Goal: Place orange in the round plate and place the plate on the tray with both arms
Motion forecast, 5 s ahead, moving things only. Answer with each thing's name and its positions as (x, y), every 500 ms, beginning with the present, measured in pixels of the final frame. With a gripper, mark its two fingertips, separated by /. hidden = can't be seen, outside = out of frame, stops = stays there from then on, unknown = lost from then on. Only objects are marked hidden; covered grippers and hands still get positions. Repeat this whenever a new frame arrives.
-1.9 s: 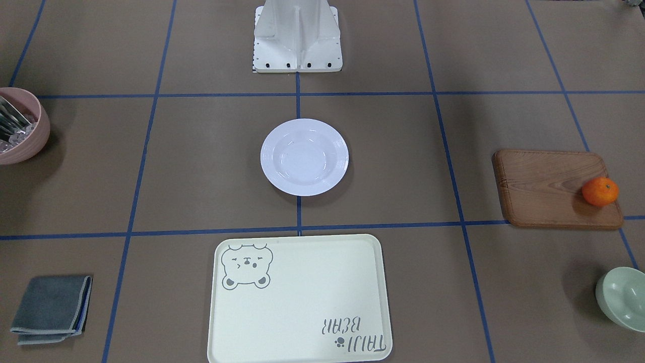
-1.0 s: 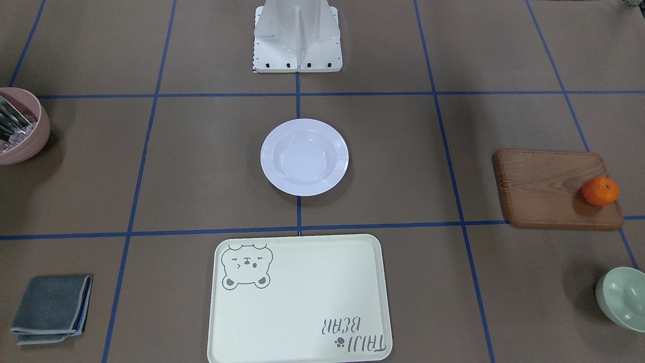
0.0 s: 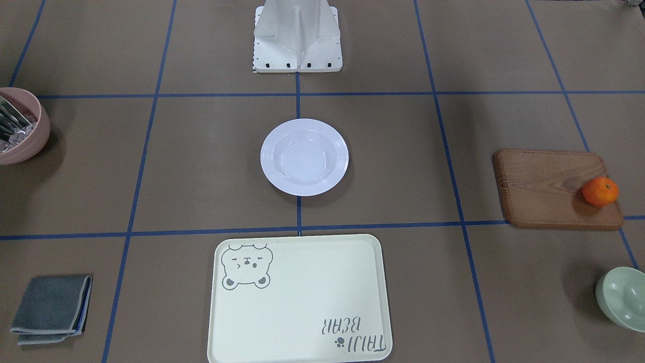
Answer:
orange: (600, 192) (600, 192) (600, 192) (600, 192) (601, 192) (603, 192) (605, 192) (600, 199) (537, 191) (433, 171) (353, 156)
robot's left gripper: outside outside/(640, 160) (640, 186)/(602, 186) (636, 191)/(599, 192) (632, 190)/(596, 191) (630, 191)/(595, 192) (624, 191)/(590, 192) (611, 196)/(584, 196) (574, 203)/(543, 205) (429, 174)/(398, 179) (361, 148)/(332, 152)

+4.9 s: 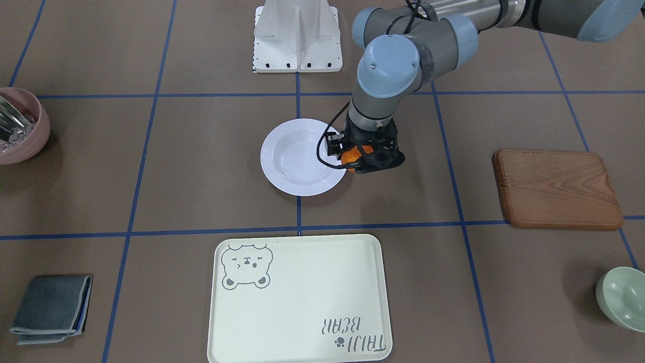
orange: (359, 156) (338, 156) (316, 156) (310, 157) stops
robot's left gripper: (371, 153)/(342, 158) (340, 147)/(313, 152) (328, 154)/(302, 157) (329, 153)/(296, 157) (363, 166)/(326, 170) (504, 220)/(458, 221) (576, 234)/(526, 237) (583, 237)/(534, 239) stops
robot's right gripper: outside (41, 171)/(7, 172) (79, 168)/(48, 170) (91, 167)/(60, 169) (134, 164)/(103, 167) (217, 163)/(191, 166) (261, 153)/(240, 159) (274, 153)/(253, 158) (278, 156)/(258, 161) (286, 156)/(266, 160) (289, 155)/(269, 160)

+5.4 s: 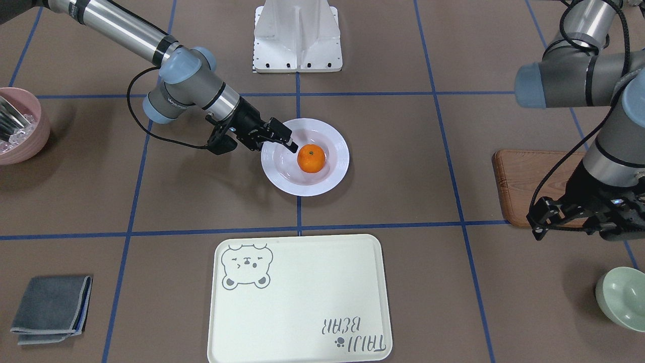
orange: (311, 158) (325, 163) (330, 182) (314, 237) (299, 293) (296, 306) (297, 302) stops
round white plate: (305, 157) (317, 161) (322, 178) (308, 228) (295, 279) (293, 291) (296, 289) stops
robot's left gripper: (586, 235)/(538, 239) (586, 235)/(538, 239) (592, 235)/(543, 239) (599, 235)/(550, 240) (600, 235)/(551, 240) (600, 234)/(551, 240) (600, 234)/(551, 239) (600, 233)/(552, 238) (609, 218)/(561, 220) outside/(623, 192) outside
robot's right gripper: (296, 151)/(276, 156) (298, 155)/(281, 159) (301, 162)/(299, 163) (284, 199)/(283, 199) (264, 265)/(262, 264) (271, 272)/(269, 271) (274, 267)/(265, 262) (230, 239)/(200, 227) (85, 213)/(49, 202) outside outside

